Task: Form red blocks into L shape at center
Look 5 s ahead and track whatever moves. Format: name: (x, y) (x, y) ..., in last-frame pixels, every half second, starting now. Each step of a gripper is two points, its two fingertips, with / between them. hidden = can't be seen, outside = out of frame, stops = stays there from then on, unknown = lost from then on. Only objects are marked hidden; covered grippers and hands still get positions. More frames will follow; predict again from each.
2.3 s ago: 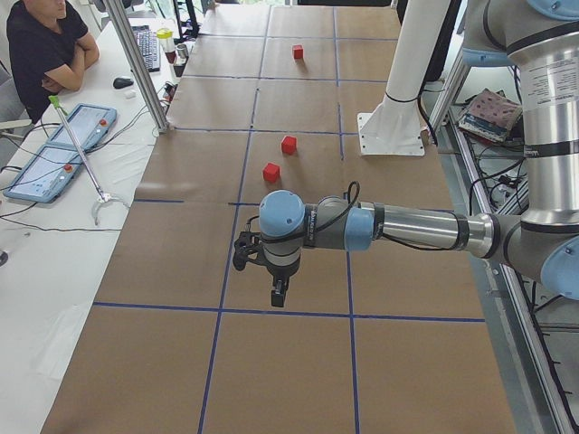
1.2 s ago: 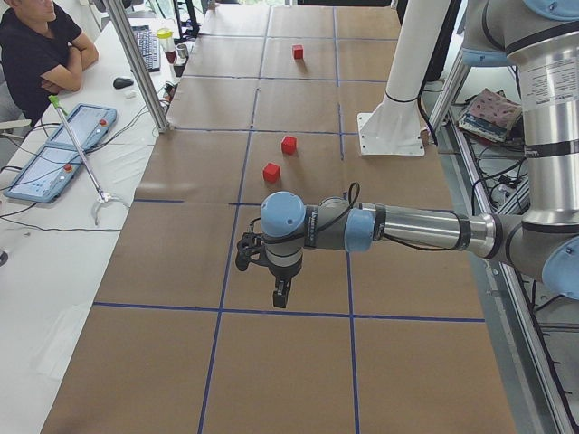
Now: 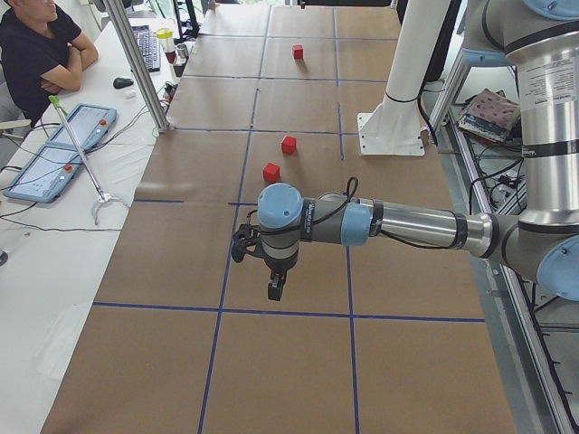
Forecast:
red block: (298, 52) (298, 52) (298, 52) (298, 52) (298, 52) (297, 59) (295, 70) (294, 80) (293, 120) (295, 126) (296, 128)
robot's left gripper: (277, 295)/(285, 264) (278, 294)/(285, 263) (278, 293)/(285, 262) (277, 293)/(285, 262) (277, 291)/(285, 260) (276, 286)/(284, 255) stops
robot's right gripper: (304, 10)/(301, 4) (300, 31)/(296, 23) (299, 44)/(295, 36) (299, 52)/(294, 44) (299, 55)/(296, 50) (293, 56)/(291, 51) (291, 75)/(290, 69) (292, 108)/(293, 102) (292, 127)/(292, 120) (293, 130)/(294, 123) (294, 132)/(295, 125)

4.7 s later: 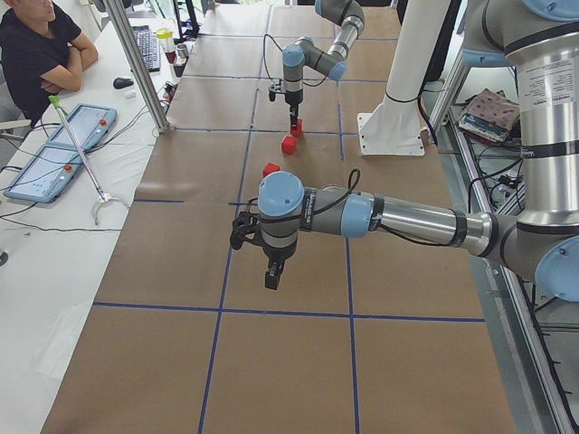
robot's left gripper: (274, 283)/(283, 253) (274, 282)/(283, 252) (274, 279)/(283, 249) (269, 245)/(278, 216) (271, 188)/(278, 164) (285, 153)/(294, 135) (286, 150)/(296, 135) (286, 150)/(295, 135) (283, 149)/(292, 135) stops
robot's right gripper: (293, 131)/(294, 124) (295, 132)/(295, 125) (294, 133)/(295, 121) (286, 104)/(288, 94) (289, 74)/(290, 65) (289, 52)/(290, 45) (292, 47)/(292, 40) stops

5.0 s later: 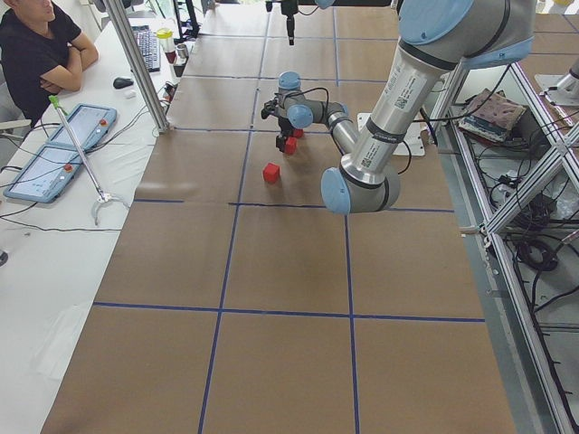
red block: (289, 145) (285, 138) (281, 131) (278, 129) (274, 127) (276, 126) (279, 126) (281, 127) (282, 127) (284, 127) (287, 127)
robot's left gripper: (282, 151)/(291, 138) (283, 149)/(289, 141) (278, 136)/(282, 128) (272, 130)/(274, 122) (269, 130)/(271, 122) (275, 132)/(276, 124) (278, 132)/(279, 124) (279, 132)/(280, 124) (280, 132)/(281, 124) (282, 131)/(283, 123) (285, 132)/(286, 124)

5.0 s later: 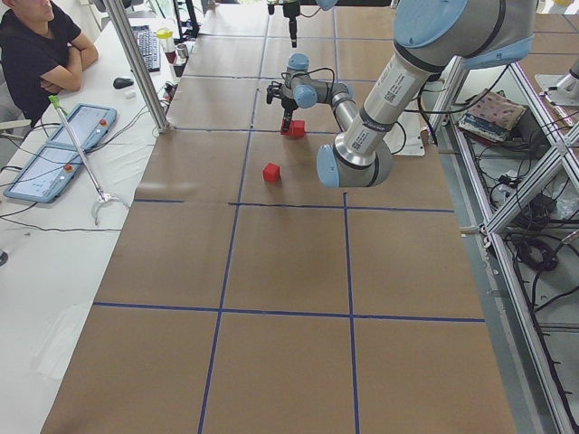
robot's left gripper: (285, 132)/(286, 124) (287, 132)/(288, 124) (288, 133)/(289, 124) (288, 132)/(290, 118) (283, 127)/(286, 112) (265, 142)/(273, 128) (258, 165)/(268, 151) (258, 172)/(268, 157) (259, 175)/(268, 161) (262, 178)/(271, 163) (266, 179)/(274, 165)

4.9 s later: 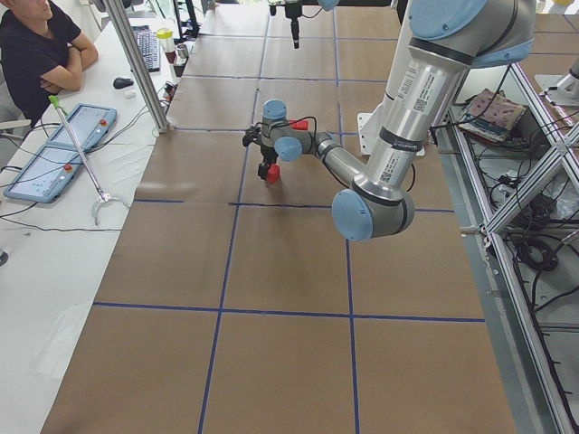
red block: (271, 173) (271, 165) (271, 152) (277, 143) (285, 138) (290, 139) stops
robot's left gripper: (264, 179)/(274, 164) (269, 175)/(274, 166) (269, 160)/(272, 150) (275, 149)/(269, 140) (292, 144)/(281, 138) (297, 146)/(286, 142) (297, 141)/(286, 138) stops

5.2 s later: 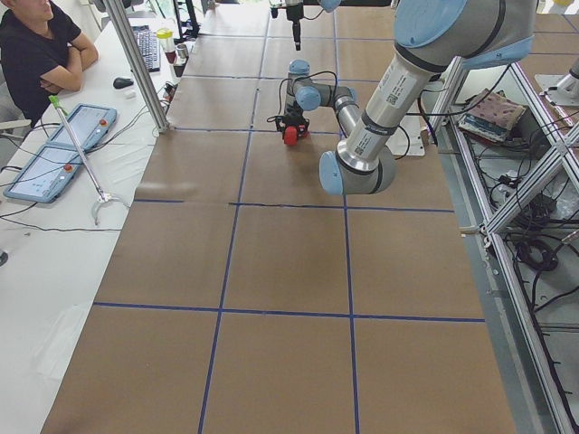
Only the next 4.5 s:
robot's left gripper: (296, 140)/(284, 139) (295, 139)/(283, 138) (298, 139)/(281, 136) (300, 134)/(281, 131) (302, 121)/(281, 118) (303, 118)/(283, 111) (298, 135)/(282, 122) (278, 166)/(270, 149) (258, 214)/(259, 192) (247, 274)/(254, 245)
robot's right gripper: (299, 53)/(299, 46) (299, 53)/(299, 46) (299, 53)/(299, 46) (299, 53)/(299, 46) (299, 52)/(299, 46) (296, 49)/(296, 43) (284, 39)/(286, 33) (283, 24)/(284, 18) (288, 12)/(289, 6) (293, 9)/(294, 3)

